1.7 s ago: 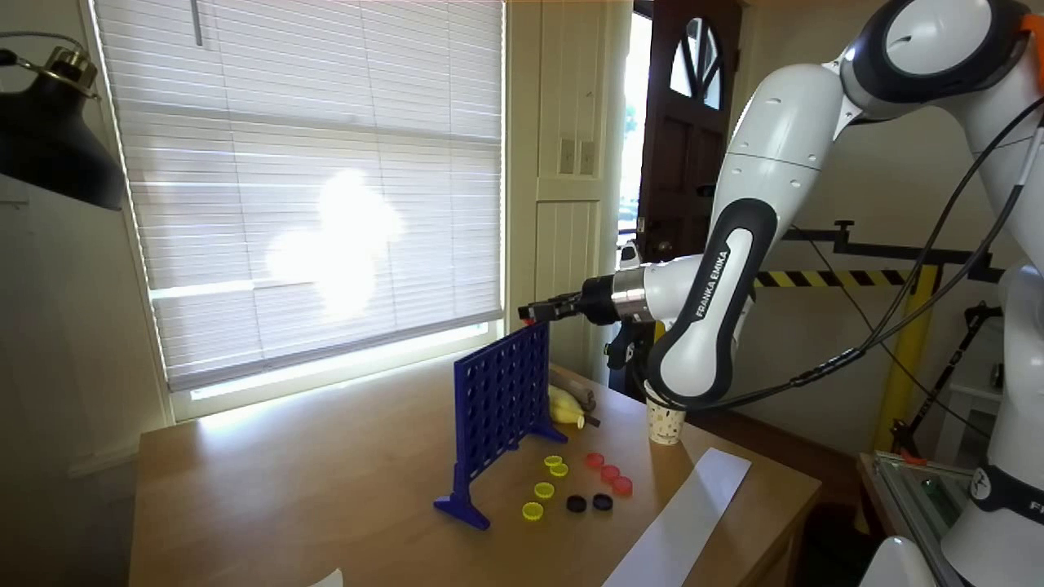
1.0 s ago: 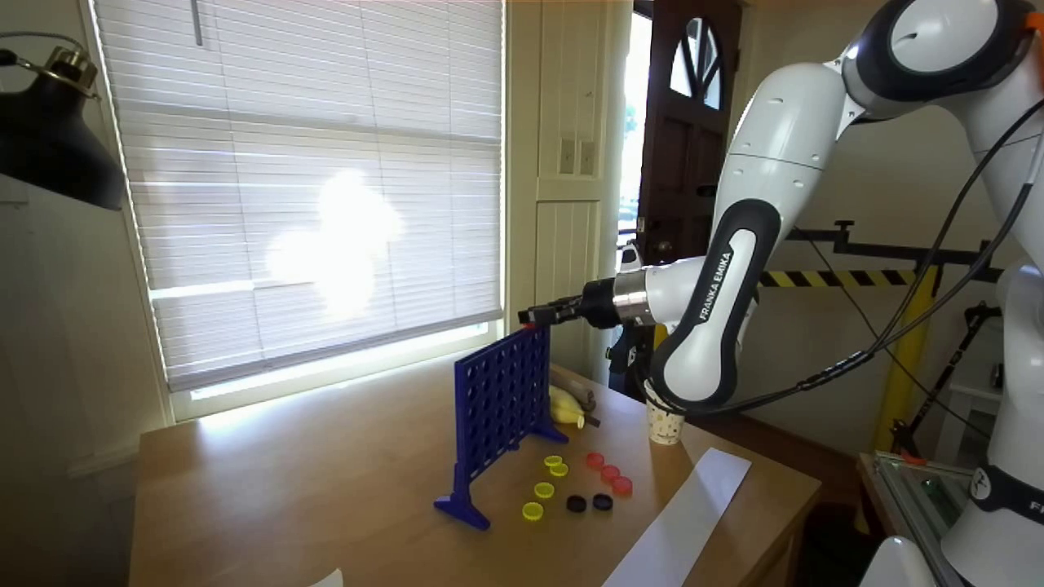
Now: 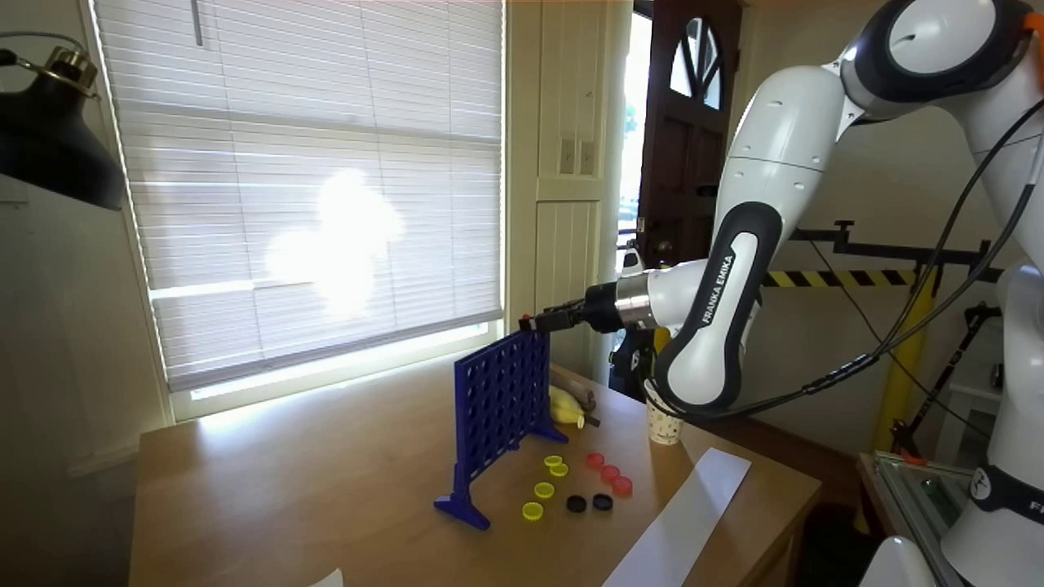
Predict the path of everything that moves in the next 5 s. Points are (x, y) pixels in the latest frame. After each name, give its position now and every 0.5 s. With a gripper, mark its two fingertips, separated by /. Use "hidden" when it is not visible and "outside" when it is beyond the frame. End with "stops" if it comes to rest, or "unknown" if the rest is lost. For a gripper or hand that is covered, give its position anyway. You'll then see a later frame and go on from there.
gripper: (543, 315)/(521, 325) (540, 306)/(517, 315) (529, 298)/(515, 303) (522, 302)/(520, 302) (524, 303)/(523, 303) (521, 307)/(521, 307) (511, 294)/(511, 294) (517, 291)/(516, 291) (527, 302)/(527, 302) stops

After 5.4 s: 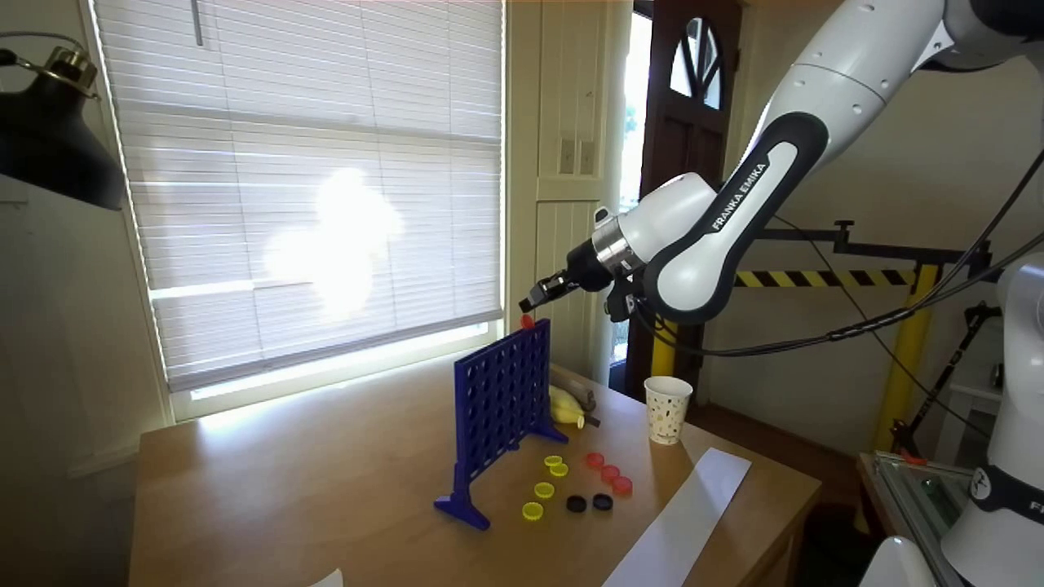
gripper: (522, 308)/(522, 308) (514, 307)/(514, 307) (512, 313)/(512, 313) (512, 314)/(512, 314) (513, 308)/(513, 308) (514, 308)/(514, 308) (517, 312)/(517, 312) (519, 311)/(518, 311) (520, 304)/(519, 304) (530, 290)/(525, 290) (561, 278)/(543, 279)

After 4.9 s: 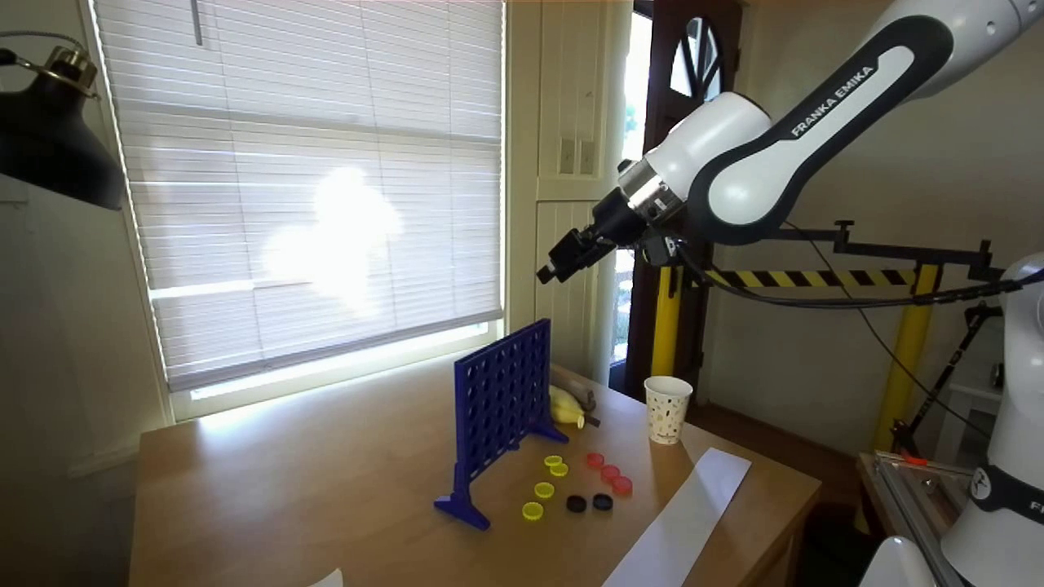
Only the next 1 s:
gripper: (556, 278)/(540, 279) (584, 282)/(558, 281) (607, 296)/(582, 297)

